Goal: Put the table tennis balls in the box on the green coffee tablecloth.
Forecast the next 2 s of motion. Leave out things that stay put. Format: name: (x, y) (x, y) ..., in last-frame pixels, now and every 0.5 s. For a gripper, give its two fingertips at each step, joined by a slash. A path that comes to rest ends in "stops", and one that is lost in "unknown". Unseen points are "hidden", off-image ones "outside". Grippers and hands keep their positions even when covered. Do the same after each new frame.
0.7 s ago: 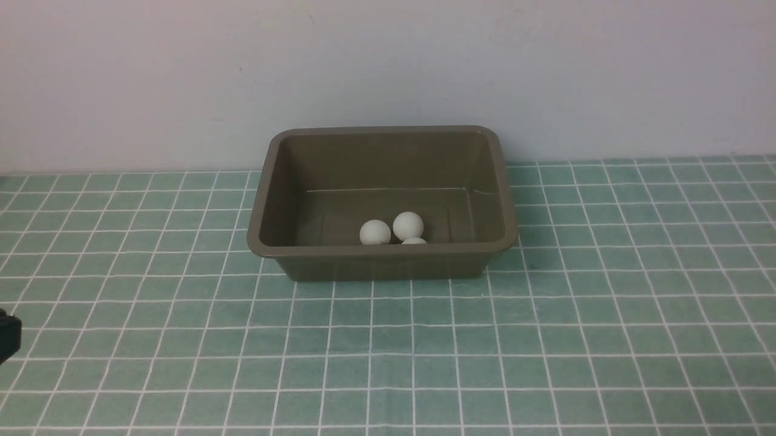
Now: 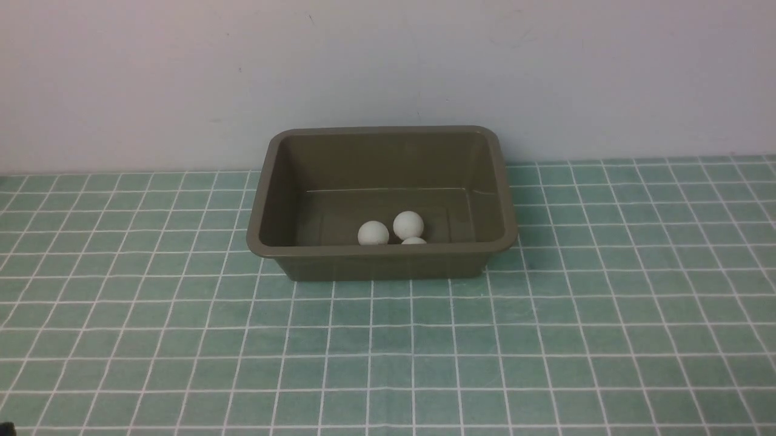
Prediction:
robot's left gripper: (4, 431)/(4, 431) outside stops

